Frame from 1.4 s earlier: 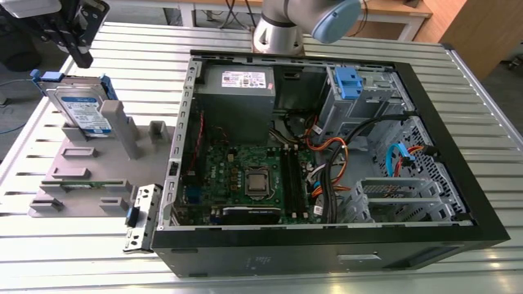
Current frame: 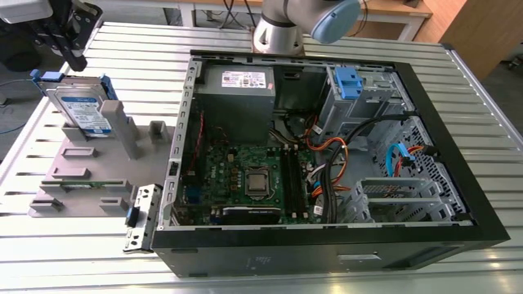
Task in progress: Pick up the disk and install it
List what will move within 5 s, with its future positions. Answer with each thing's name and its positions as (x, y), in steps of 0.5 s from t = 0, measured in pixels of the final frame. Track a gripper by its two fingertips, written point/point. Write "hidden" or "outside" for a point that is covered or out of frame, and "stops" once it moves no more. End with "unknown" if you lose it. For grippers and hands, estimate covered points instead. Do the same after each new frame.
gripper: (84, 69)/(83, 69) (82, 70)/(82, 70) (81, 72)/(80, 72) (78, 73)/(78, 73) (73, 73)/(73, 73) (72, 72)/(72, 72) (71, 72)/(71, 72) (69, 72)/(69, 72) stops

